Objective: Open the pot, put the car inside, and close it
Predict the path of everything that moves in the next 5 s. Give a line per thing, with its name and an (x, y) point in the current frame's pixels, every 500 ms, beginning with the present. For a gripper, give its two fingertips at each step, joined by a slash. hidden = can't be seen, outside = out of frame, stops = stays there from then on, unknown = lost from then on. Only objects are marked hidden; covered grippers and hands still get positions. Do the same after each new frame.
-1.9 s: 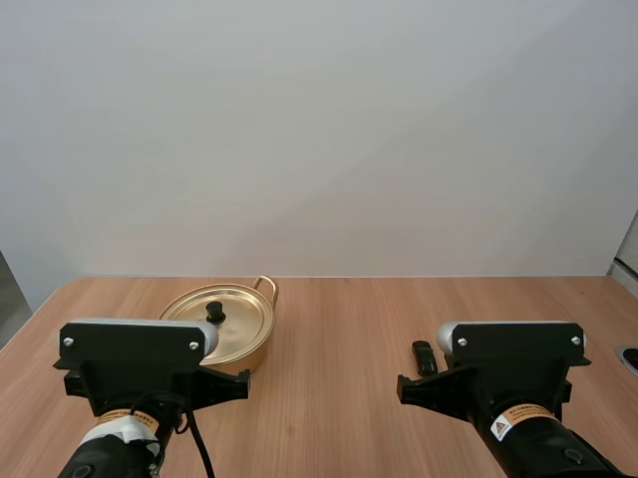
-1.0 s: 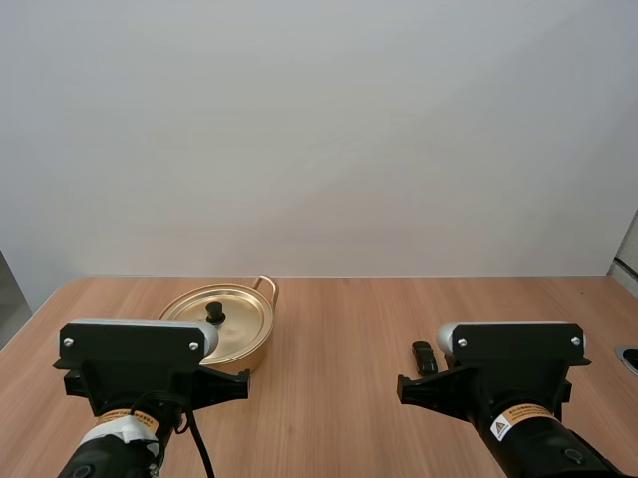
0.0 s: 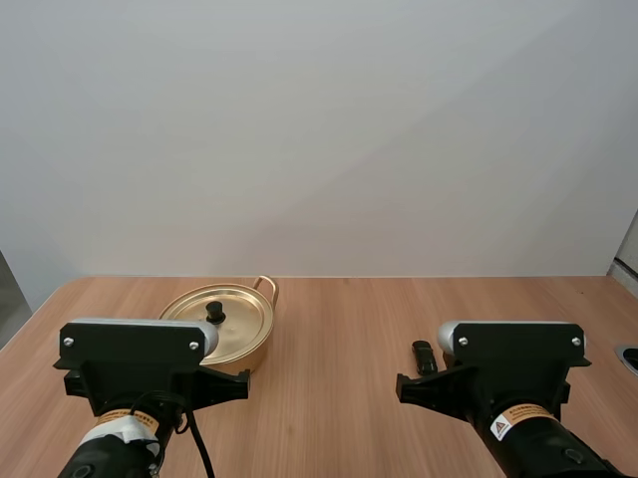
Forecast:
robot's left gripper: (185, 337)/(187, 337) (174, 302)/(176, 302) (151, 245)/(153, 245) (159, 274)/(161, 274) (174, 269)/(174, 269) (187, 264)/(188, 264) (186, 253)/(186, 253) (197, 256)/(201, 258) (189, 279)/(224, 297) (197, 299)/(229, 315) (200, 303)/(232, 319)
robot's right gripper: (453, 353)/(453, 353) (459, 342)/(459, 342) (470, 266)/(470, 266) (541, 199)/(541, 199) (600, 130)/(600, 130) (491, 161)/(491, 161) (441, 262)/(441, 262) (429, 308)/(429, 308) stops

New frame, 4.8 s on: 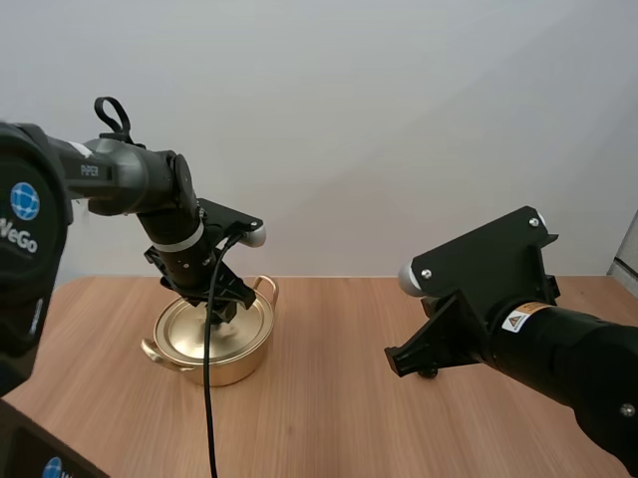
gold pot lid with black knob: (214, 324) (215, 308) (217, 293) (217, 209) hidden hidden hidden hidden hidden hidden hidden
black toy car: (425, 358) (425, 358) (425, 358) (425, 358) (425, 358) (425, 358) (425, 358) (425, 358) (425, 358) (425, 358) (415, 316)
robot's left gripper: (199, 299)/(231, 315) (203, 305)/(229, 319) (208, 306)/(223, 314) (210, 202)/(227, 209) outside outside outside outside outside stops
robot's right gripper: (429, 308)/(429, 308) (430, 308)/(430, 308) (430, 308)/(430, 308) (429, 312)/(429, 312) (439, 312)/(439, 312) (446, 294)/(446, 294) (424, 299)/(429, 297) (406, 330)/(442, 321) (410, 352)/(445, 343) (410, 364)/(443, 356) (419, 366)/(438, 359)

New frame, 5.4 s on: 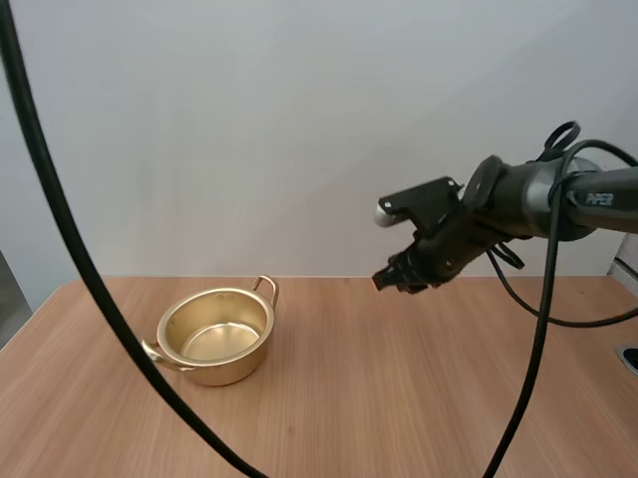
gold pot lid with black knob: hidden hidden hidden hidden hidden hidden (161, 51) (203, 207) (223, 328) (220, 327) (217, 326)
black toy car: (405, 273) (278, 212) (210, 305) (219, 331) (220, 341) (219, 346) (218, 350) (218, 350) hidden hidden hidden
robot's left gripper: outside outside outside outside outside outside outside/(166, 4) (202, 206)/(220, 212) (217, 318)/(233, 323) (202, 315)/(239, 329) (168, 150)/(220, 166)
robot's right gripper: (396, 285)/(416, 278) (270, 231)/(287, 219) (212, 324)/(225, 308) (222, 352)/(234, 336) (210, 346)/(234, 316) (262, 225)/(262, 224) (407, 114)/(407, 114) (462, 31)/(462, 31) (462, 31)/(462, 31) (461, 37)/(461, 37) (446, 80)/(446, 80)

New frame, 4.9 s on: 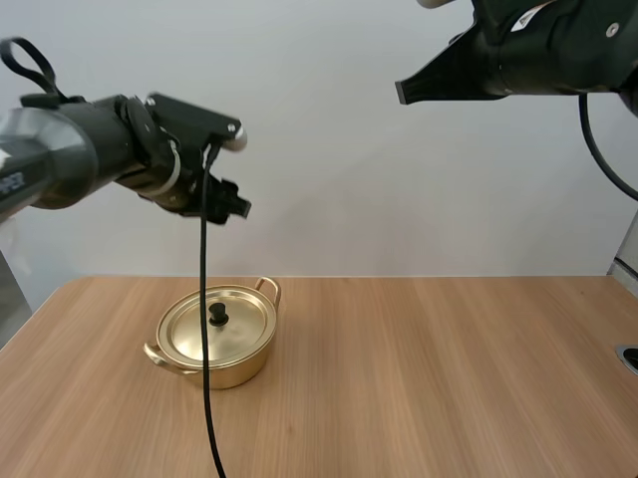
robot's left gripper: (180, 190)/(227, 207) (96, 90)/(170, 97) (117, 236)/(189, 241) (150, 281)/(203, 289) (157, 315)/(207, 316) (168, 337)/(215, 339) stops
robot's right gripper: (451, 64)/(451, 64) (443, 151)/(443, 151) (456, 180)/(456, 180) (449, 199)/(449, 199) (436, 238)/(436, 238) (441, 257)/(441, 257) (440, 258)/(440, 258) (439, 282)/(439, 282) (457, 280)/(457, 280) (450, 344)/(450, 344) (456, 351)/(456, 351)

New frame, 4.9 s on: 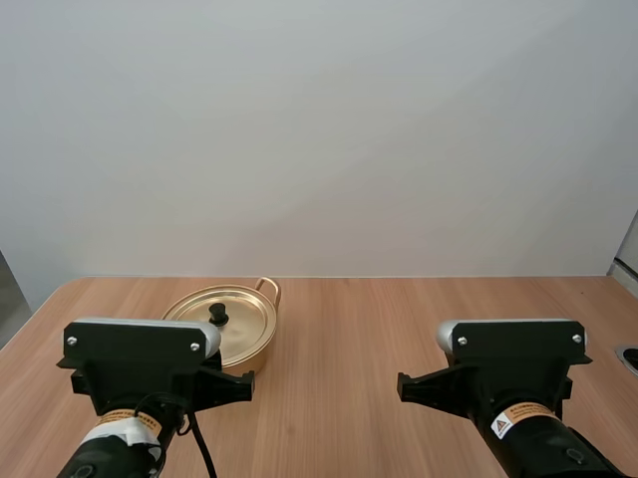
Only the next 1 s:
robot's left gripper: (169, 336)/(216, 338) (186, 337)/(199, 337) (193, 337)/(193, 337)

